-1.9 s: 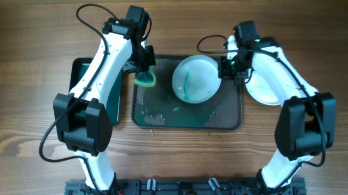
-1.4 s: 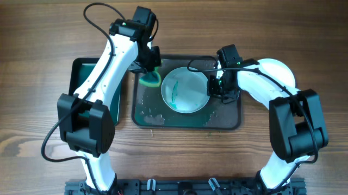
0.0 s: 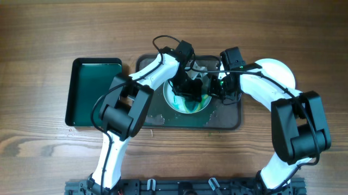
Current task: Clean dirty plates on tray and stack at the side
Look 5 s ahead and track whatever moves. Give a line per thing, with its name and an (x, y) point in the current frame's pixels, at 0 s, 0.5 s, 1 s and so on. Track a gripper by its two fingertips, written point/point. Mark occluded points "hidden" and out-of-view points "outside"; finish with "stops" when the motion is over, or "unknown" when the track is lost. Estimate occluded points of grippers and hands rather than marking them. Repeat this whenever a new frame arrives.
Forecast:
white plate: (188, 90) (186, 89) (184, 88) (184, 88) (184, 88) (184, 88) (187, 88) (185, 88) (194, 86) (213, 74) (211, 75)
green and yellow sponge: (195, 102) (184, 98) (173, 93) (185, 100) (182, 98) (173, 93) (179, 95) (170, 84) (160, 74) (152, 75) (151, 76)
robot's left gripper: (201, 102)/(201, 102) (167, 85)/(167, 85) (178, 86)/(178, 86) (191, 101)/(191, 101) (178, 89)/(178, 89) (173, 88)/(173, 88) (185, 79)/(185, 79) (175, 86)/(175, 86) (150, 67)/(150, 67) (152, 69)/(152, 69) (151, 70)/(151, 70)
robot's right gripper: (209, 94)/(209, 94) (205, 94)/(205, 94) (206, 94)/(206, 94) (206, 95)/(207, 95) (206, 94)/(206, 94) (207, 95)/(207, 95) (209, 93)/(209, 93) (207, 94)/(207, 94) (215, 90)/(215, 90) (240, 74)/(240, 74) (233, 61)/(233, 61)

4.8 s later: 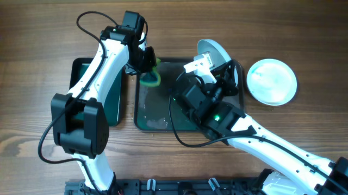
white plate: (217, 64) (200, 92) (240, 86) (271, 82) stops
green and yellow sponge: (151, 75) (152, 76) (136, 78) (117, 82) (106, 91) (108, 86) stops
robot's left gripper: (151, 69)/(151, 69) (152, 70)/(152, 70) (152, 70)/(152, 70) (109, 70)/(109, 70) (93, 83)/(118, 85) (71, 56)/(103, 54) (71, 56)/(103, 54) (71, 56)/(103, 54) (71, 56)/(103, 54) (58, 46)/(96, 44) (92, 97)/(121, 99)
robot's right gripper: (232, 62)/(233, 62) (222, 84)/(222, 84) (299, 89)/(299, 89) (260, 70)/(275, 76) (242, 73)/(258, 77) (260, 87)/(292, 86) (263, 77)/(301, 66) (239, 103)/(268, 95) (238, 104)/(265, 98) stops

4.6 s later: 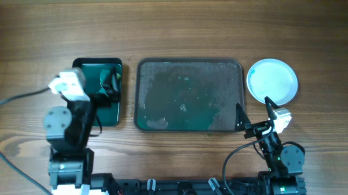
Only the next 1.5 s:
robot's left gripper: (73, 60)/(107, 60) (94, 100)/(123, 102) (96, 103)/(123, 104) (96, 103)/(123, 104)

